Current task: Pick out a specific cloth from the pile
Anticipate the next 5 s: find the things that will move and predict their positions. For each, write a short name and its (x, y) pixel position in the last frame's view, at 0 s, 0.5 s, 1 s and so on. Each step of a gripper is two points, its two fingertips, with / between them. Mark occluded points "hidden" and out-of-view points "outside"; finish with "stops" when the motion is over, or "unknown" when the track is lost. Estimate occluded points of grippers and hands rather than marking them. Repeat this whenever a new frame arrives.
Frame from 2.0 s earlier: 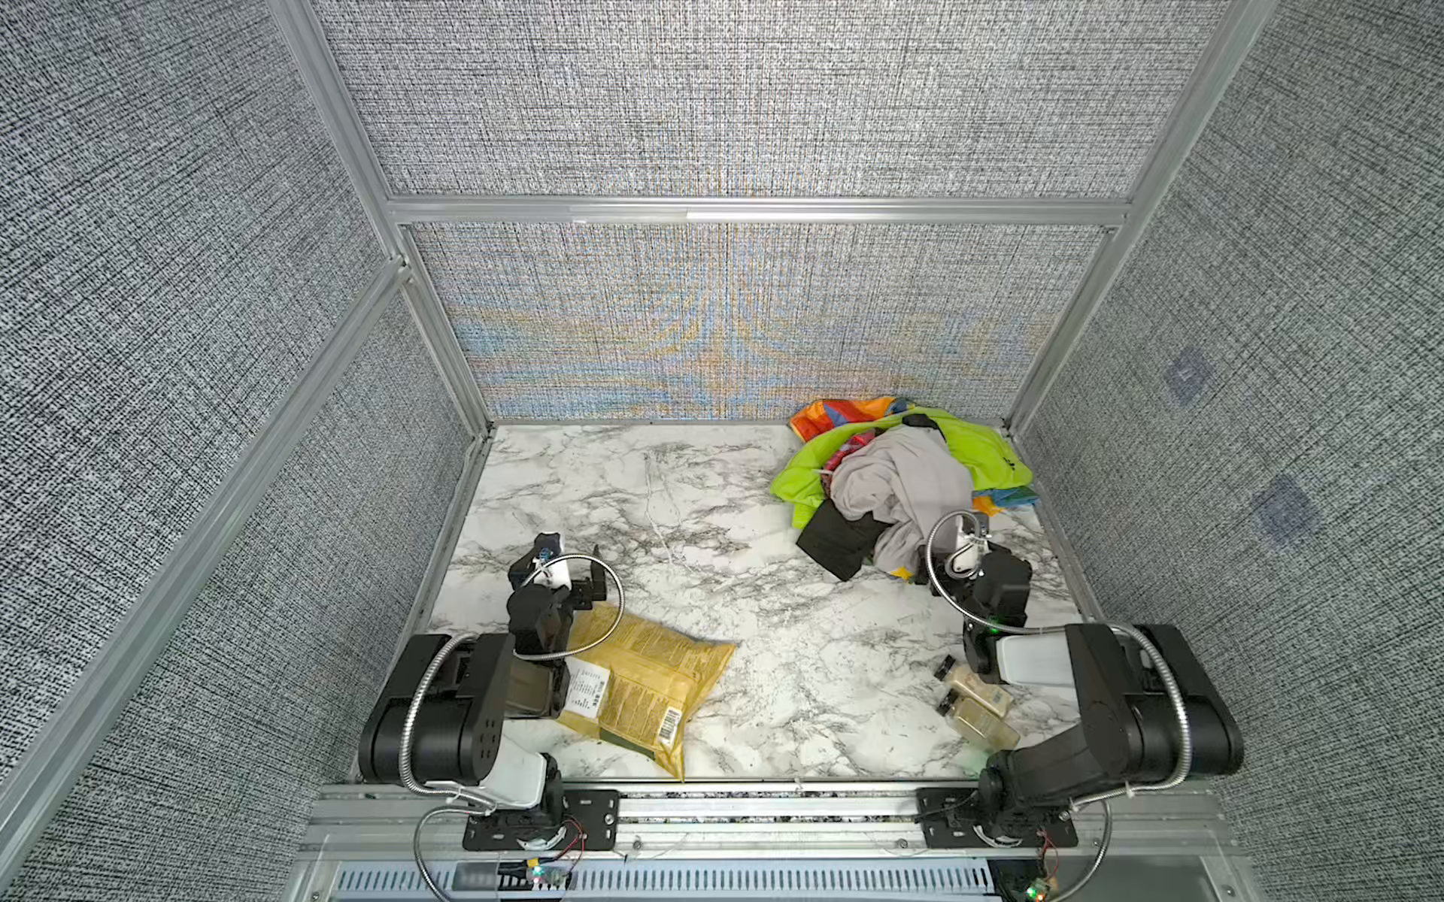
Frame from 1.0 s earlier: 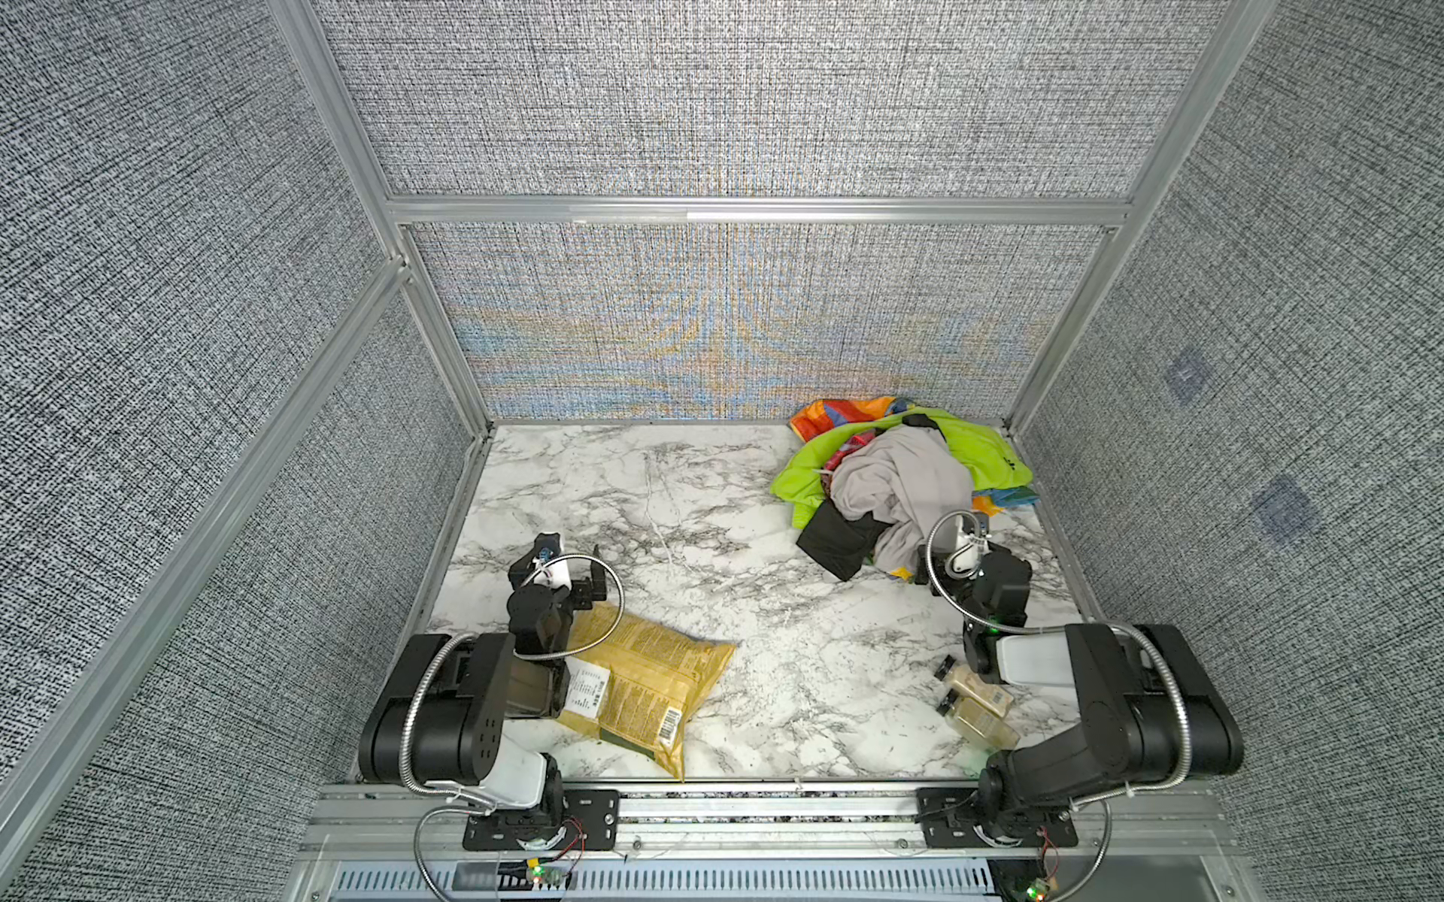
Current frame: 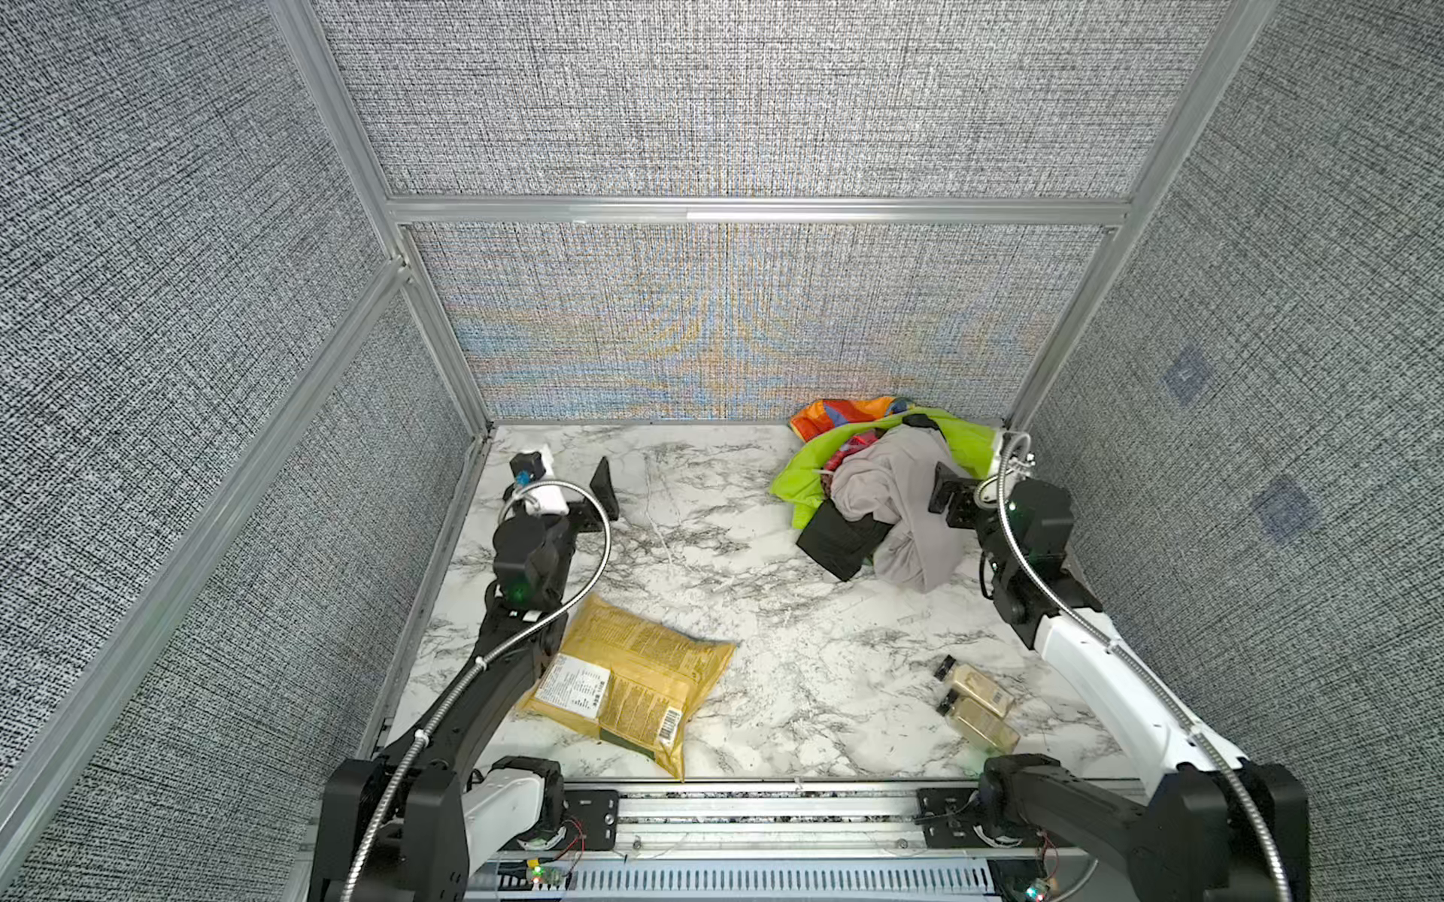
black shirt with red print: (860, 505) (860, 505) (860, 505) (861, 507) (878, 486) (898, 472) (906, 472) (901, 476) (889, 492) (888, 495) (875, 481)
light gray cloth: (909, 498) (909, 498) (910, 499) (918, 504) (931, 517) (950, 536) (962, 545) stops
left gripper: (526, 460)/(605, 456) (646, 436)/(697, 450) (672, 433)/(715, 456) (672, 435)/(715, 456) (674, 437)/(717, 456) stops
right gripper: (939, 465)/(1011, 467) (843, 476)/(893, 467) (813, 509)/(852, 493) (823, 530)/(841, 521) (854, 498)/(864, 492) (908, 482)/(917, 476) (931, 494)/(940, 486) (927, 485)/(948, 474) (907, 469)/(945, 458) (844, 472)/(879, 461) (850, 439)/(859, 434)

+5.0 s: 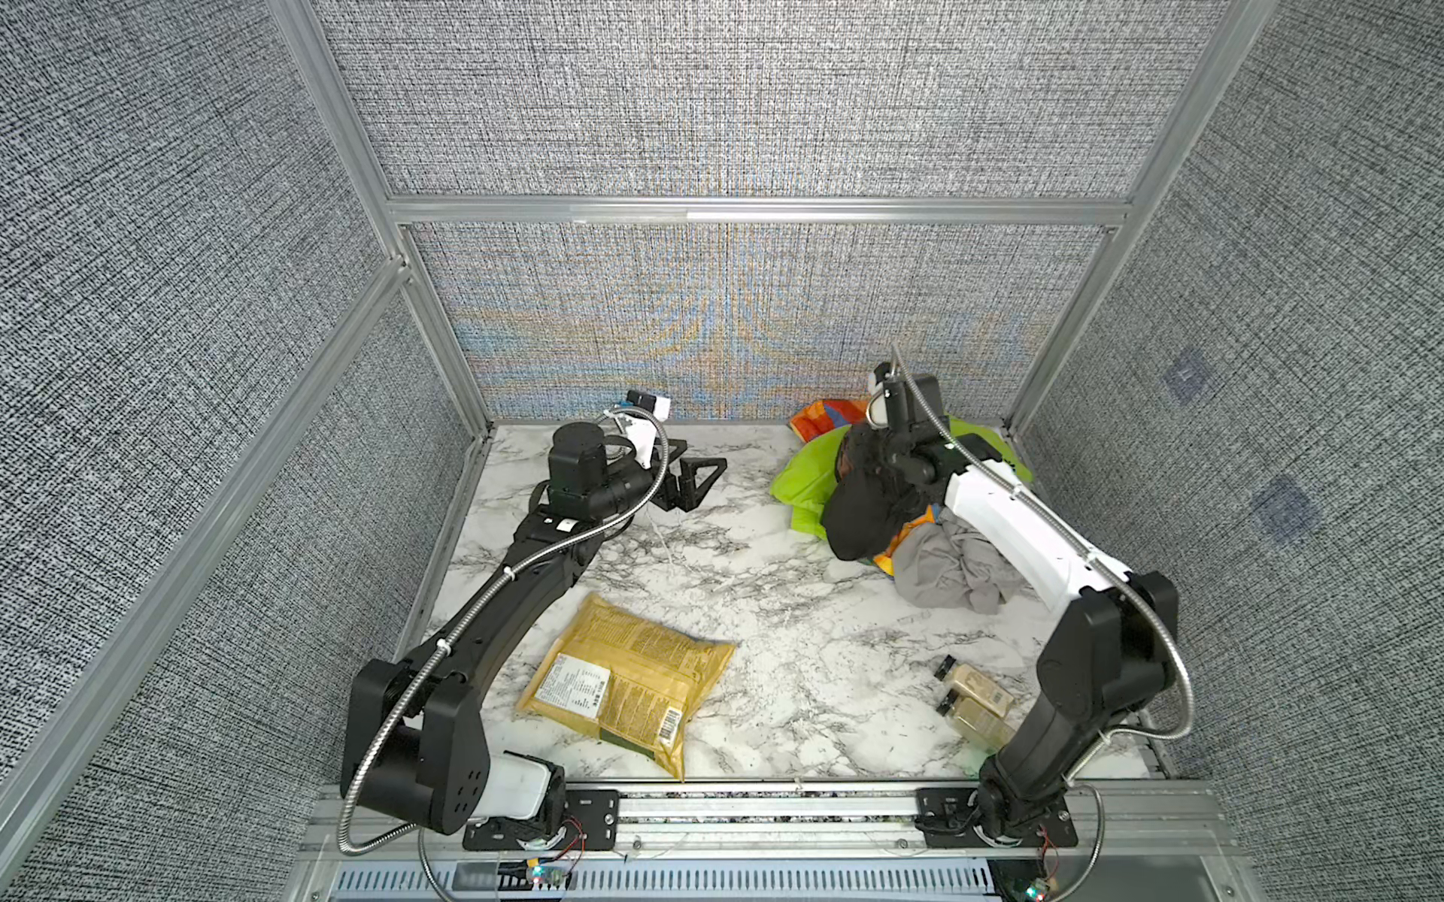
black shirt with red print: (878, 485) (837, 428) (780, 380) (688, 406) (619, 479) (626, 514) (633, 514) (643, 510) stops
left gripper: (686, 440)/(726, 460) (659, 428)/(702, 446) (623, 416)/(661, 430) (552, 406)/(593, 415) (506, 402)/(548, 403) (510, 405)/(550, 402) (524, 410)/(563, 404) (531, 410)/(569, 405) (549, 410)/(594, 410) (535, 491)/(612, 490) (505, 557)/(584, 547)
right gripper: (851, 444)/(860, 440) (846, 356)/(853, 350) (800, 310)/(807, 302) (701, 329)/(706, 320) (625, 419)/(630, 410) (640, 509)/(645, 499) (638, 514)/(648, 500) (651, 500)/(669, 477) (729, 504)/(774, 484) (873, 550)/(935, 544) (923, 562)/(996, 561)

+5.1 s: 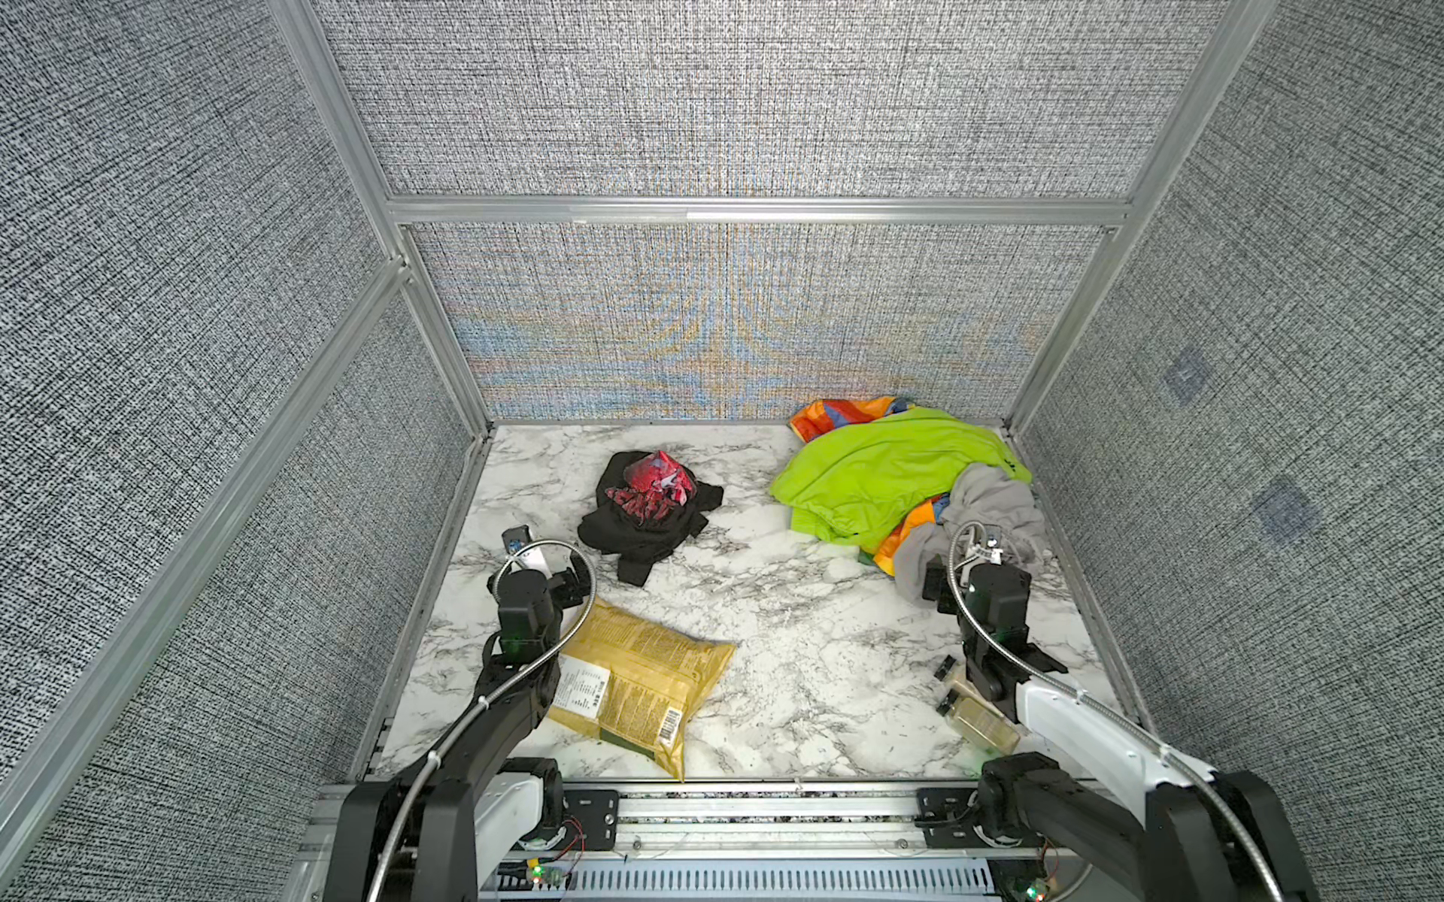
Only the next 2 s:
right gripper: (930, 564)/(1004, 564) (933, 554)/(1008, 554) (923, 546)/(997, 546) (923, 544)/(997, 545) (923, 527)/(998, 530)

